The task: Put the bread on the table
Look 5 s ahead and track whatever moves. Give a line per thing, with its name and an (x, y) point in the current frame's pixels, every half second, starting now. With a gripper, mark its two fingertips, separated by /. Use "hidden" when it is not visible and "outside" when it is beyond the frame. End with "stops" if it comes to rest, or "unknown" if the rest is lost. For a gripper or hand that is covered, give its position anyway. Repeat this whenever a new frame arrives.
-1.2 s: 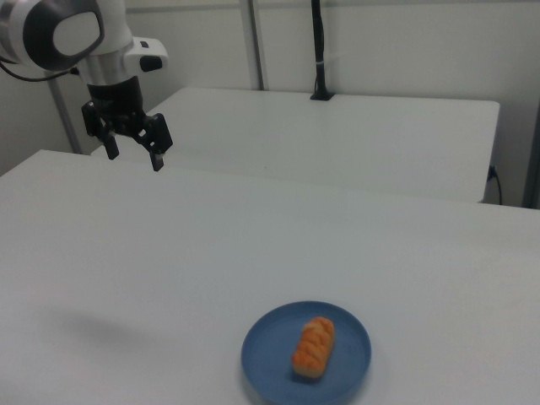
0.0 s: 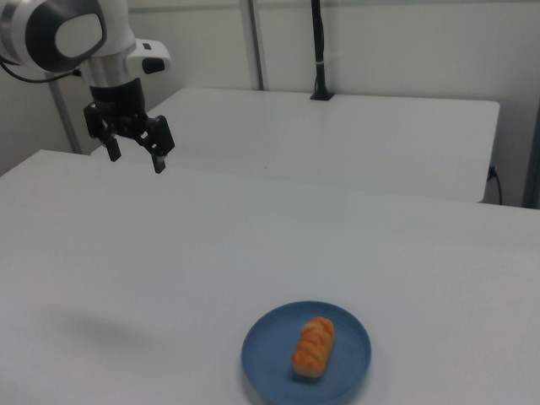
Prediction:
golden bread loaf: (313, 348) (313, 348) (313, 348) (313, 348) (313, 348) (313, 348) (313, 348) (306, 332) (299, 315) (220, 258) (136, 199)
gripper: (160, 171)/(120, 160) (165, 176)/(120, 169) (222, 197)/(172, 195) (279, 243)/(227, 237) (319, 307)/(269, 298) (332, 337)/(284, 329) (335, 349)/(291, 343) (323, 356)/(303, 353) (315, 332)/(297, 330) (249, 243)/(231, 241) (142, 191)/(127, 190)

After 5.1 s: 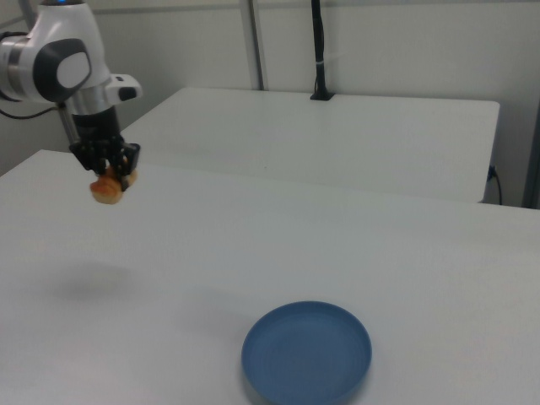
golden bread loaf: (113, 183) (82, 189) (68, 198) (74, 212) stops
gripper: (124, 189)/(110, 188) (86, 190)/(73, 188) (75, 201)/(62, 200) (85, 215)/(72, 213) (91, 210)/(62, 208) (86, 183)/(56, 180) (75, 152)/(44, 142) (81, 141)/(53, 127) (126, 165)/(95, 152) (161, 162)/(123, 153) (155, 159)/(117, 150)

